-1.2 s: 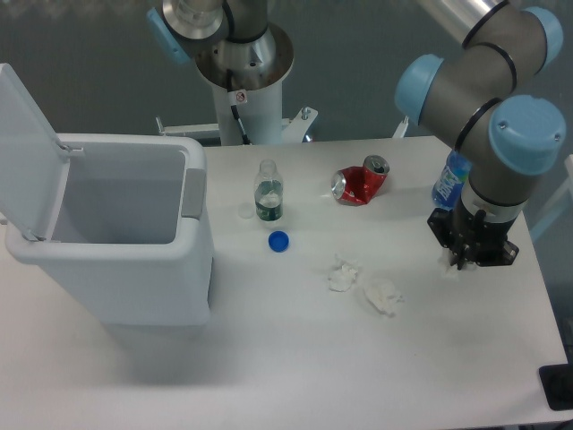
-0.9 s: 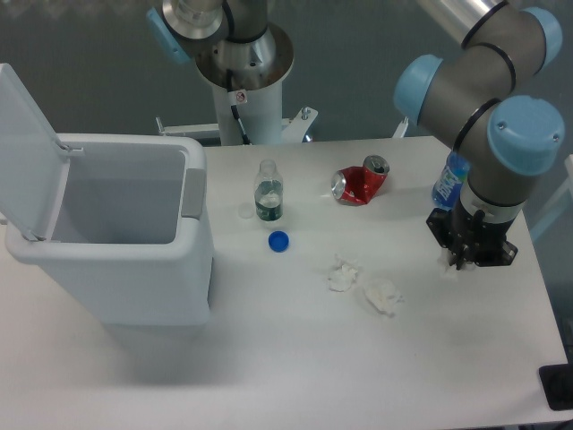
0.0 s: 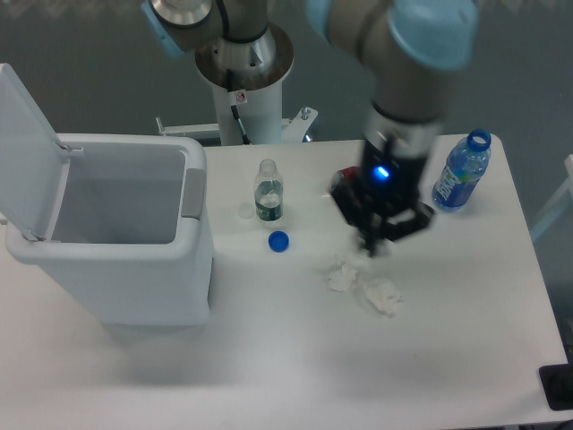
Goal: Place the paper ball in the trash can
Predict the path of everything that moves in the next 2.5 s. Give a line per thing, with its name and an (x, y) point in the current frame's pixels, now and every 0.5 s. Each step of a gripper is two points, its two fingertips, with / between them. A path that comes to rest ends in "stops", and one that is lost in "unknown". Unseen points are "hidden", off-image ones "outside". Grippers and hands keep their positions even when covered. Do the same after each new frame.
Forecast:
white crumpled paper ball: (369, 252) (207, 218) hidden hidden hidden hidden
gripper: (360, 253)/(360, 253) (194, 209)/(191, 207) (150, 202)/(102, 167) (165, 196)/(120, 164) (334, 211)/(278, 191) (429, 248)/(374, 226)

